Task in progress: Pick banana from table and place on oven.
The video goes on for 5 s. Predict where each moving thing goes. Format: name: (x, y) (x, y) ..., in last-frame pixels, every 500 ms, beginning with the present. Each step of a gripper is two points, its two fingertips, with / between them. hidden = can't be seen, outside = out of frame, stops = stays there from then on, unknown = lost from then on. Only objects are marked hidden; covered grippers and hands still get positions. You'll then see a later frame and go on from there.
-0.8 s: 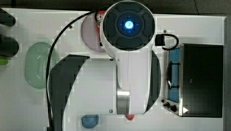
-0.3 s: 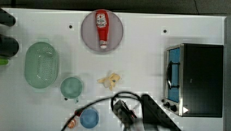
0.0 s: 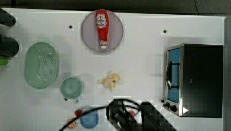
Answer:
peeled yellow toy banana: (109, 81) (109, 81) (109, 81) (109, 81) (109, 81) hidden hidden hidden hidden (161, 66) (189, 70)
gripper: (142, 130)/(122, 106) (131, 90)/(116, 74) (125, 87)/(113, 74) (123, 84)/(111, 74) (116, 89)/(106, 78) (112, 86)/(108, 81) (112, 82)/(108, 77) (114, 73)/(109, 67) (120, 77)/(113, 69) (151, 73)/(145, 64) (197, 76)/(192, 69)

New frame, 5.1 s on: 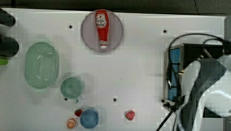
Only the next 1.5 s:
peeled yellow toy banana: (198, 72) (210, 82) (209, 82) hidden
gripper: (205, 80)/(199, 73) (224, 95)/(216, 88) (227, 94)/(210, 81) (215, 87)/(196, 73)

